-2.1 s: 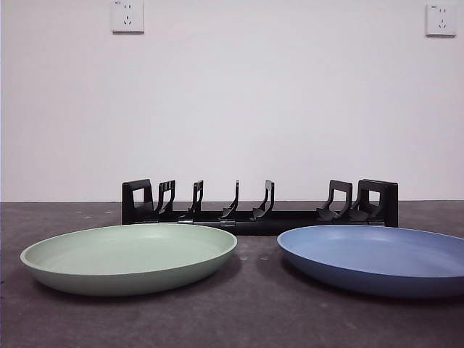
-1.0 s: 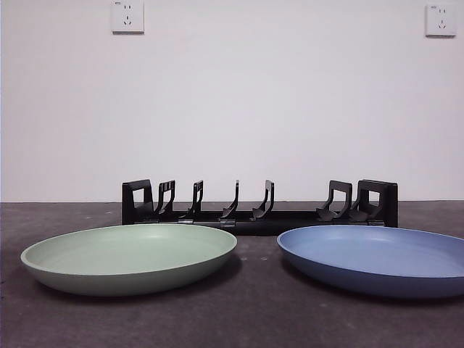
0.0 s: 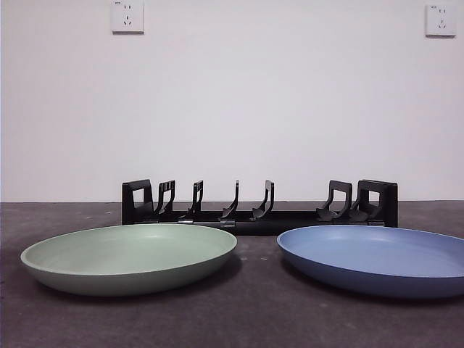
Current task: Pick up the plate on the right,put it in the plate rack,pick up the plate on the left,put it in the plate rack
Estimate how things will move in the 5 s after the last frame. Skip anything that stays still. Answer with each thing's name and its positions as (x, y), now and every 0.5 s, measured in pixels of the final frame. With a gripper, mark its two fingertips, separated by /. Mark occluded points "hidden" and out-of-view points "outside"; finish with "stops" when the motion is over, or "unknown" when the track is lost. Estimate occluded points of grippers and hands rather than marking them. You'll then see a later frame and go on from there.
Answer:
blue plate: (386, 261) (386, 261) (386, 261) (386, 261) (386, 261) (384, 260) (367, 216) (334, 60) (316, 28) (313, 22) (297, 20)
left gripper: outside outside outside outside outside outside outside (172, 14)/(193, 0) (223, 44)/(236, 3) (238, 30)/(240, 17) (237, 36)/(238, 23)
right gripper: outside outside (435, 112)/(463, 113) (436, 160)/(463, 162) (438, 237)/(463, 240) (456, 255)/(463, 259) (442, 205)/(453, 212) (413, 60)/(420, 68) (399, 34)/(406, 47) (377, 37)/(387, 58) (347, 11)/(375, 56)

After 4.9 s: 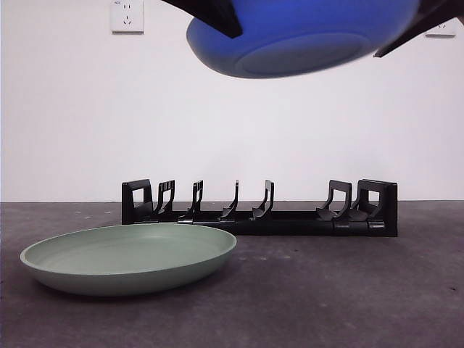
blue plate: (303, 21) (271, 16) (223, 11) (196, 41) (191, 104) (189, 153) (188, 165) stops
left gripper: (237, 36)/(238, 23) outside outside outside (203, 80)/(197, 78) (204, 130)/(198, 129) (198, 147)/(189, 147) (186, 83)/(165, 89) (161, 0)/(140, 7) outside outside
right gripper: (347, 11)/(375, 56) outside outside outside (354, 0)/(397, 30) (343, 25)/(389, 59) (340, 24)/(386, 58) (330, 31)/(375, 65) (285, 91)/(332, 119) (215, 212)/(265, 227) (210, 239)/(255, 249)

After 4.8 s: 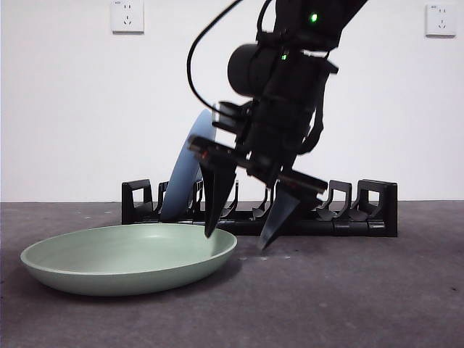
green plate: (129, 259) (129, 259) (130, 257) (142, 160) (150, 64) (153, 26) (157, 23) (165, 33) (210, 26) (274, 17) (270, 61)
left gripper: outside outside outside outside (26, 31)/(103, 6) (64, 55)/(119, 10) (88, 40)/(107, 19) (95, 39)/(107, 23) (98, 40)/(109, 25) outside (286, 58)/(277, 58)
right gripper: (207, 237)/(260, 249) (216, 243)/(247, 250) (221, 249)/(230, 251) (238, 155)/(246, 161) (249, 74)/(254, 85) (240, 46)/(245, 60) (247, 48)/(254, 64) (253, 23)/(277, 54) (257, 0)/(296, 43) outside outside

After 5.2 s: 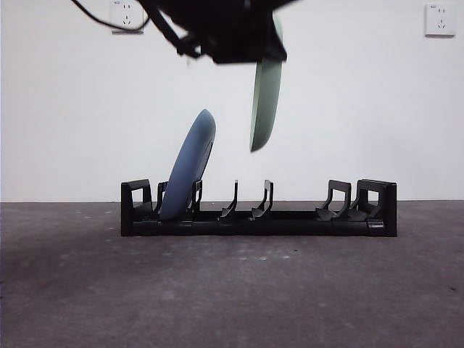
green plate: (267, 83) (256, 129) (255, 160) (261, 166) (265, 167) stops
left gripper: (286, 58)/(277, 58) (275, 107)/(267, 107) (275, 139)/(266, 138) (276, 150)/(264, 151) (283, 130)/(261, 133) (257, 36)/(233, 44) outside outside outside outside outside

